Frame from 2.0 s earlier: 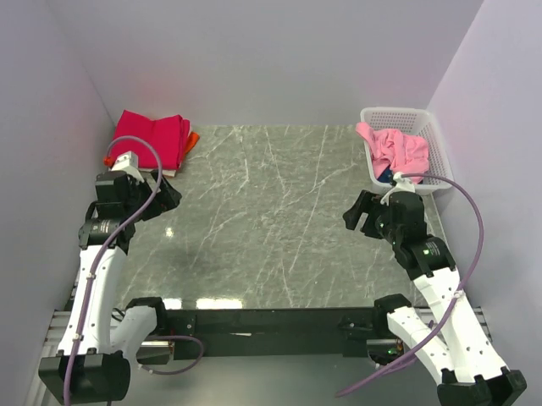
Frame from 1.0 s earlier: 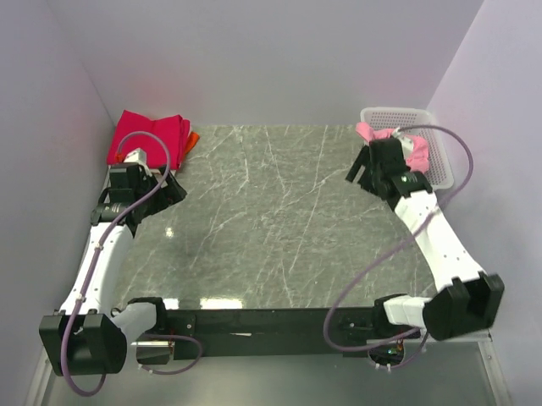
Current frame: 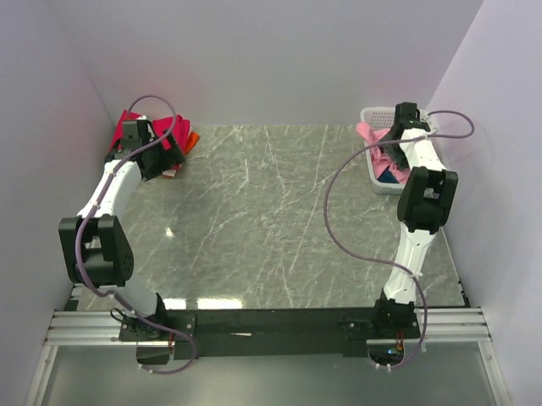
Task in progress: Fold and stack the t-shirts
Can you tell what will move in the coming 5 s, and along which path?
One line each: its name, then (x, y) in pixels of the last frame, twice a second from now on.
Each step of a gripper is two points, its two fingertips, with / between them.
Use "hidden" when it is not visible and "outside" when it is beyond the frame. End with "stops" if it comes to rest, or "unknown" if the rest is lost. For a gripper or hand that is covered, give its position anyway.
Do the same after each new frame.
pink t-shirt: (396, 151) (396, 148) (393, 141) (363, 113) (284, 151) (284, 171) (284, 176) (284, 176) (284, 176) (282, 177) (275, 179)
robot's left gripper: (162, 172)/(185, 160) (161, 170)/(183, 158) (163, 169)/(184, 156) (161, 160)/(182, 147) (159, 169)/(180, 156) (191, 192)/(213, 184) (224, 205)/(244, 202) (240, 212)/(255, 211) (252, 211)/(258, 210) (229, 190)/(229, 190) (189, 195)/(189, 195)
robot's right gripper: (385, 153)/(399, 168) (394, 161)/(394, 161) (404, 130)/(404, 130) (376, 76)/(376, 76) (301, 112)/(316, 117) (312, 226)/(326, 230) (322, 228)/(334, 235) (323, 223)/(335, 231) (325, 222)/(336, 230) (337, 221)/(347, 230) (330, 212)/(338, 218)

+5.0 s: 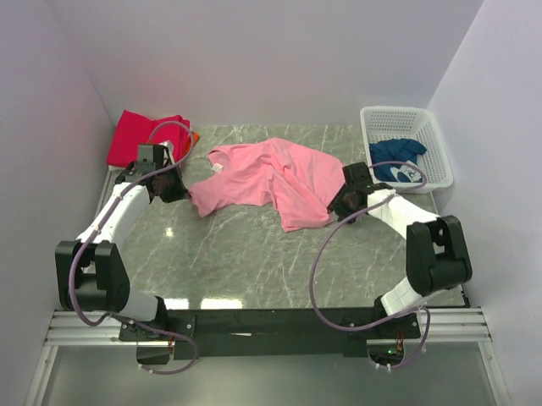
pink t-shirt: (275, 179) (275, 179) (277, 181) (288, 188) (288, 188) (288, 188) (286, 187) (275, 165) (263, 146) (248, 170) (258, 203)
robot's left gripper: (189, 195)/(189, 195) (185, 197)/(185, 197) (182, 194)/(182, 194) (184, 195)/(184, 195) (188, 200)/(188, 200) (188, 200)/(188, 200) (191, 198)/(191, 198) (183, 133)/(183, 133) (135, 44)/(135, 44) (53, 4)/(53, 4) (169, 53)/(169, 53)
robot's right gripper: (330, 212)/(338, 218) (329, 215)/(334, 218) (336, 215)/(336, 215) (374, 205)/(382, 209) (351, 252)/(359, 256) (346, 250)/(354, 254) (349, 251)/(349, 251) (357, 163)/(357, 163) (403, 102)/(403, 102) (471, 88)/(471, 88) (391, 109)/(391, 109)

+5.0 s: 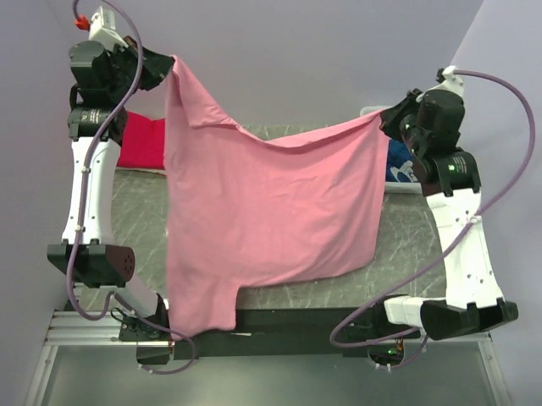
pink t-shirt: (259, 206) (271, 128) (248, 159) (260, 219) (262, 238) (262, 240) (262, 240) (262, 233) (262, 218) (261, 205) (261, 203)
robot's left gripper: (173, 58)/(173, 58) (161, 58)/(161, 58) (62, 75)/(62, 75) (123, 62)/(123, 62) (208, 124)/(222, 116) (200, 152)/(217, 142) (203, 198)/(220, 187) (205, 196)/(222, 185) (208, 178)/(225, 167) (216, 162)/(231, 152) (217, 160)/(231, 150)
robot's right gripper: (386, 111)/(386, 111) (397, 112)/(397, 112) (459, 142)/(459, 142) (446, 154)/(446, 154) (373, 160)/(381, 164) (354, 164)/(368, 171) (332, 203)/(344, 209) (327, 203)/(337, 209) (325, 193)/(335, 198) (323, 180)/(332, 185) (323, 177)/(332, 182)

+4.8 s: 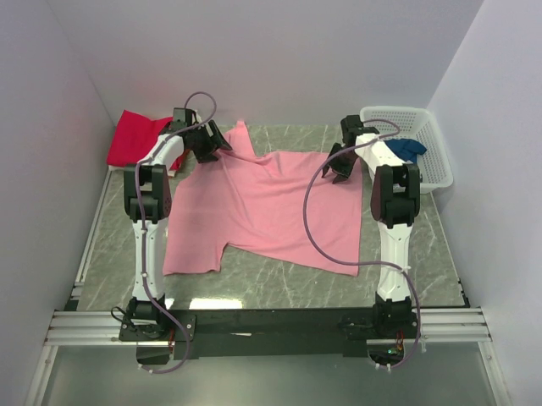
pink t-shirt: (261, 203) (261, 203) (261, 203) (261, 202) (263, 194) (263, 189) stops
robot's left gripper: (217, 160)/(231, 150) (207, 159)/(223, 150) (197, 212)/(215, 201) (196, 209)/(215, 199) (201, 191)/(218, 182) (199, 189)/(216, 179) (163, 225)/(180, 209) (161, 250)/(170, 240) (162, 245)/(170, 236) (169, 239)/(169, 239) (170, 239)/(170, 239)
robot's right gripper: (323, 177)/(333, 183) (324, 182)/(334, 187) (315, 220)/(326, 224) (314, 223)/(326, 226) (313, 210)/(324, 213) (314, 201)/(325, 204) (317, 199)/(328, 203) (325, 214)/(337, 218) (330, 217)/(342, 221) (349, 241)/(361, 247) (352, 251)/(361, 256)

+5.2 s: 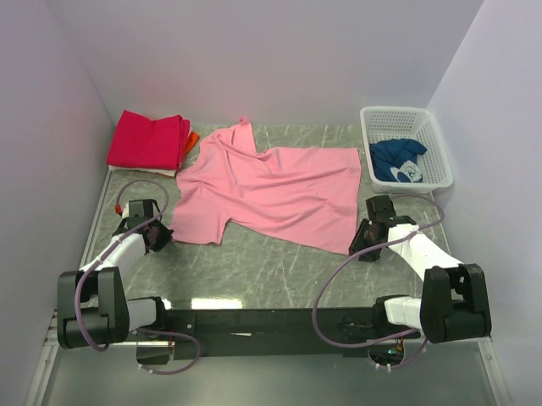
pink t-shirt: (263, 189) (263, 189) (263, 193) (262, 198) (259, 204) (260, 206) (260, 200) (262, 188) (265, 185) stops
robot's left gripper: (170, 239)/(170, 239) (171, 238)/(171, 238) (170, 237)/(170, 237) (166, 244)/(166, 244) (155, 256)/(155, 256) (162, 241)/(162, 241) (173, 196)/(173, 196) (182, 156)/(182, 156) (185, 147)/(185, 147) (187, 145)/(187, 145) (184, 148)/(196, 136)
robot's right gripper: (351, 253)/(359, 258) (349, 254)/(352, 256) (352, 260)/(352, 260) (354, 267)/(354, 267) (351, 278)/(351, 278) (351, 278)/(351, 278) (342, 238)/(342, 238) (347, 217)/(347, 217) (358, 214)/(358, 214) (360, 214)/(360, 214) (356, 207)/(364, 213)

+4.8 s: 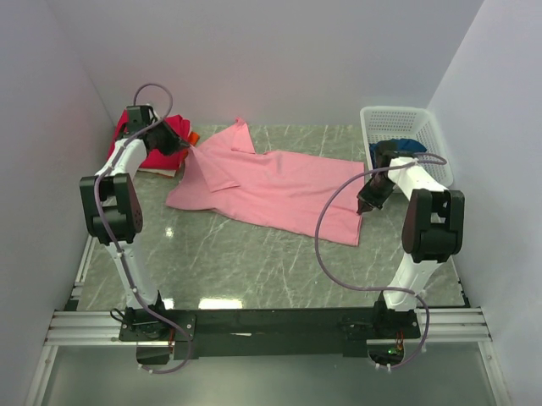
pink t-shirt: (266, 184) (266, 184) (266, 184) (266, 184) (266, 184) (266, 186) (264, 191) (261, 198) (259, 202) stops
robot's left gripper: (188, 146)/(189, 145) (185, 160)/(198, 148) (170, 190)/(185, 178) (164, 200)/(178, 189) (164, 209)/(177, 200) (171, 202)/(171, 202) (166, 205)/(166, 205) (155, 213)/(156, 212) (143, 202)/(160, 192) (190, 199)/(203, 193) (204, 206)/(214, 202)
robot's right gripper: (360, 213)/(360, 213) (357, 205)/(366, 213) (357, 238)/(366, 245) (354, 238)/(362, 244) (352, 241)/(357, 246) (354, 243)/(354, 243) (357, 251)/(357, 251) (351, 262)/(351, 262) (349, 243)/(361, 249) (341, 220)/(353, 226) (342, 224)/(354, 230)

